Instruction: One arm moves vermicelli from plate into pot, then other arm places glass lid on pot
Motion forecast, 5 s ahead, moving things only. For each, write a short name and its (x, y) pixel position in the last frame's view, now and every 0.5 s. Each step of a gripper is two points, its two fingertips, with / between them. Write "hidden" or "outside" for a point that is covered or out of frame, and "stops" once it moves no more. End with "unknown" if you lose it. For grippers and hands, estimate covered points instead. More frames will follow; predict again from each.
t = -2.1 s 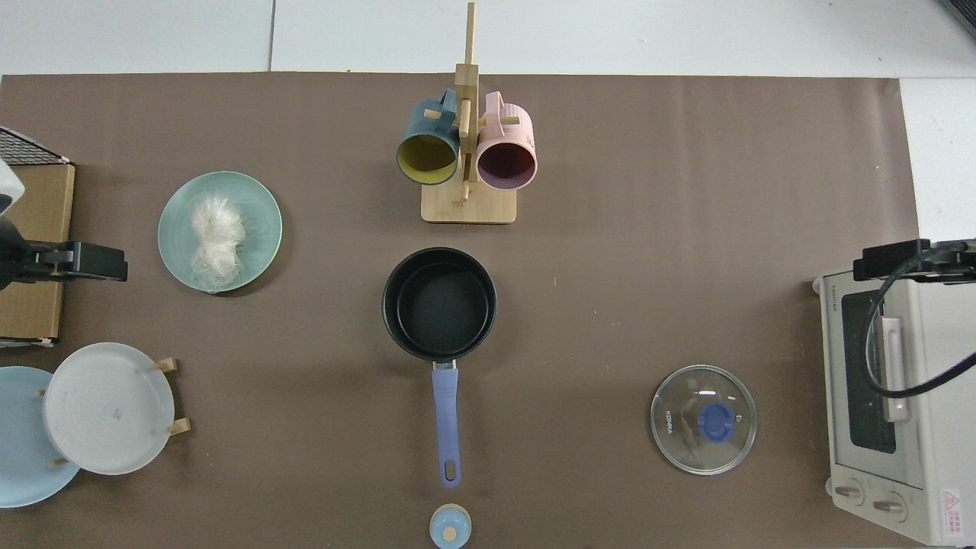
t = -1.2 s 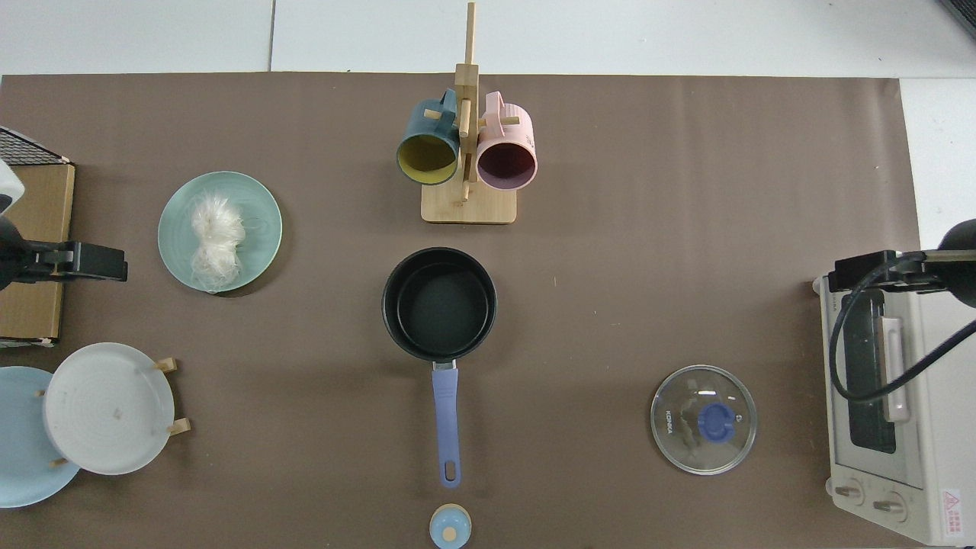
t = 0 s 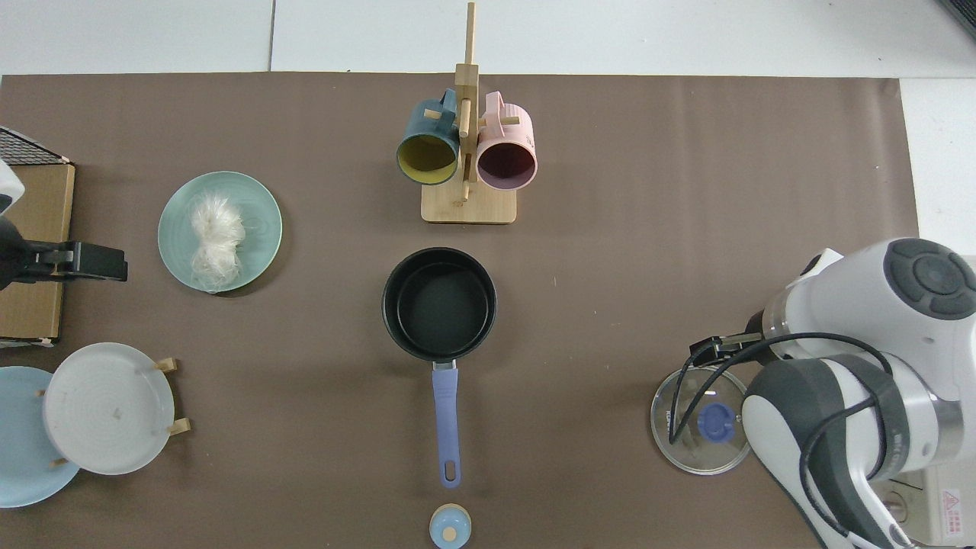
white vermicelli bundle: (218, 239) (218, 239) (218, 239) (218, 239) (218, 239) (227, 225) (310, 250) (422, 304) hidden hidden (435, 300)
glass lid with blue knob: (703, 419) (703, 419) (703, 419) (703, 419) (703, 419) (703, 419) (703, 419) (708, 414) (719, 385) (727, 360) (714, 353)
robot's left gripper: (120, 272)/(35, 274) (149, 217)/(75, 224) (212, 195)/(154, 207) (244, 213)/(191, 225) (247, 229)/(209, 237) (233, 207)/(208, 213) (349, 233)/(322, 240) (443, 282)/(417, 286) (454, 294)/(430, 298) (457, 286)/(407, 292) (378, 228)/(309, 242)
robot's right gripper: (765, 356)/(702, 362) (751, 385)/(693, 390) (744, 406)/(688, 411) (740, 416)/(685, 420) (737, 421)/(683, 426) (735, 419)/(681, 424) (725, 418)/(690, 421) (722, 414)/(696, 416) (737, 372)/(709, 374) (743, 356)/(714, 359) (743, 347)/(714, 350)

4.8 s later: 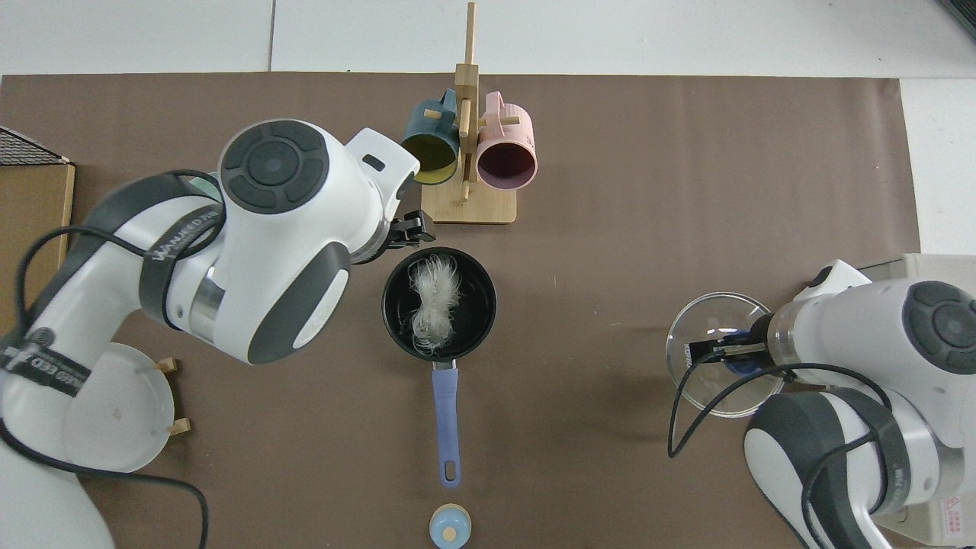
glass lid with blue knob: (727, 354) (686, 352) (591, 350) (496, 341) (450, 320) (437, 308) stops
robot's left gripper: (417, 243)/(353, 256) (241, 219)/(164, 233) (120, 252)/(41, 252) (145, 247)/(66, 246) (139, 247)/(60, 247) (148, 247)/(69, 245) stops
robot's right gripper: (743, 350)/(714, 353) (707, 347)/(678, 349) (613, 346)/(581, 344) (512, 340)/(480, 334) (463, 308)/(434, 300) (450, 302)/(423, 294) stops

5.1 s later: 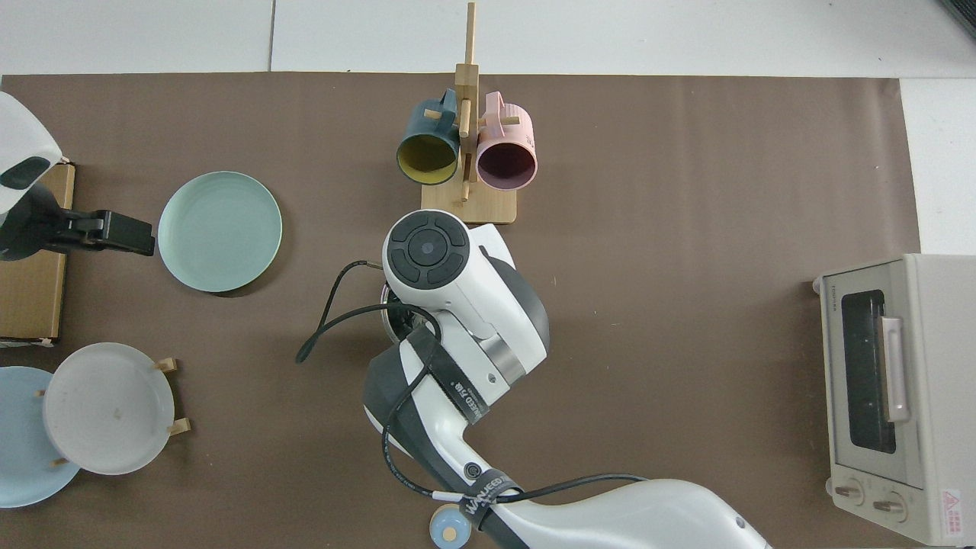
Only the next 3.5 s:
robot's right gripper: (455, 303)/(430, 294) (464, 305)/(427, 293) (477, 311)/(416, 294) (554, 279)/(482, 266) (701, 242)/(627, 241) (837, 245)/(759, 247) (896, 270)/(813, 268) (944, 323)/(860, 318)

